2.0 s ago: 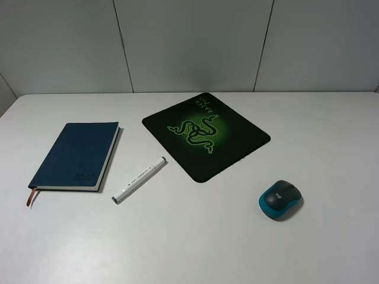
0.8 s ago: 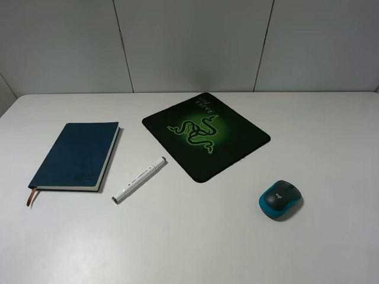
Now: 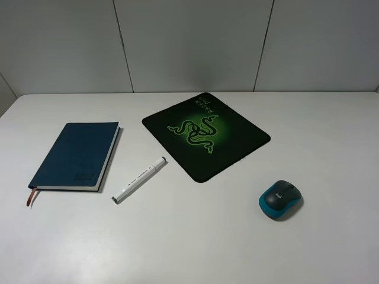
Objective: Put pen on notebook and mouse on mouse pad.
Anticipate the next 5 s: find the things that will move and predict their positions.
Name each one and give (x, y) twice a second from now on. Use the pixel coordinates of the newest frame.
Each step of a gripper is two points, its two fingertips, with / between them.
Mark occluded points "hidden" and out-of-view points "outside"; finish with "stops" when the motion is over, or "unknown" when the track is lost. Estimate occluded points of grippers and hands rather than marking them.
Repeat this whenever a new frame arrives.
left gripper: outside (27, 141)/(1, 129) (74, 149)/(32, 134) (113, 161)/(68, 141) (138, 173)/(98, 151) (148, 184)/(111, 160) (155, 192)/(120, 168) (159, 195)/(126, 172) (155, 192)/(129, 175) (151, 189)/(133, 177) (147, 187)/(136, 179)

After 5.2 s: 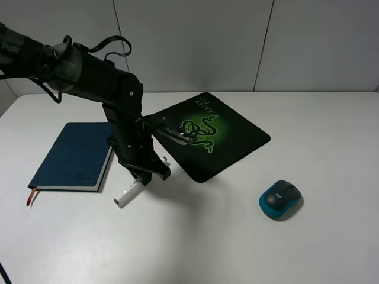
white marker pen: (140, 180) (133, 172) (122, 164) (102, 154) (80, 143) (65, 136) (66, 143) (69, 148) (72, 152) (74, 154) (75, 155)
left gripper: (145, 185)/(138, 179) (139, 174)/(132, 169) (130, 164)/(123, 159) (111, 155)/(102, 150) (87, 144)/(78, 141) (71, 138)/(61, 136) (72, 145)/(62, 143) (77, 149)/(64, 147) (82, 151)/(64, 150) (88, 152)/(59, 152) (94, 150)/(51, 152)

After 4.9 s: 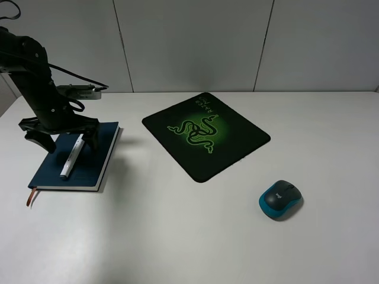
left gripper: (94, 150)/(52, 153) (92, 147)/(48, 148) (86, 139)/(40, 140) outside outside outside outside outside outside outside outside

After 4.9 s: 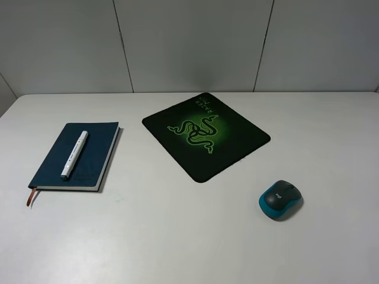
right gripper: outside outside outside (331, 110)/(368, 132) (294, 127)/(344, 150) (271, 147)/(325, 173) (265, 171)/(315, 201) (257, 185)/(303, 215) (253, 190)/(297, 220) (253, 191)/(296, 221) (255, 195)/(296, 223)

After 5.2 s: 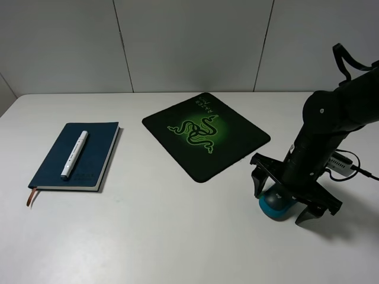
teal and black mouse: (280, 199) (281, 200) (283, 198) (285, 187) (281, 167) (267, 141) (245, 119) (221, 118) (205, 120) (203, 124) (203, 126)
right gripper: (256, 197)/(296, 224) (259, 199)/(292, 221) (262, 198)/(289, 216) (265, 187)/(294, 205) (261, 169)/(292, 183) (250, 143)/(280, 153) (231, 122)/(258, 127) (206, 124)/(232, 124) (191, 125)/(217, 124) (190, 131)/(215, 129) (189, 132)/(216, 130)

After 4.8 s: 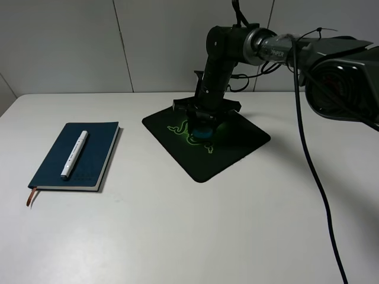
right gripper: (189, 132)/(215, 130) (189, 132)/(217, 130) (185, 133)/(222, 129) (184, 115)/(220, 112) (180, 86)/(220, 82) (214, 92)/(260, 82) (278, 112)/(325, 105) (333, 133)/(378, 130) outside outside outside

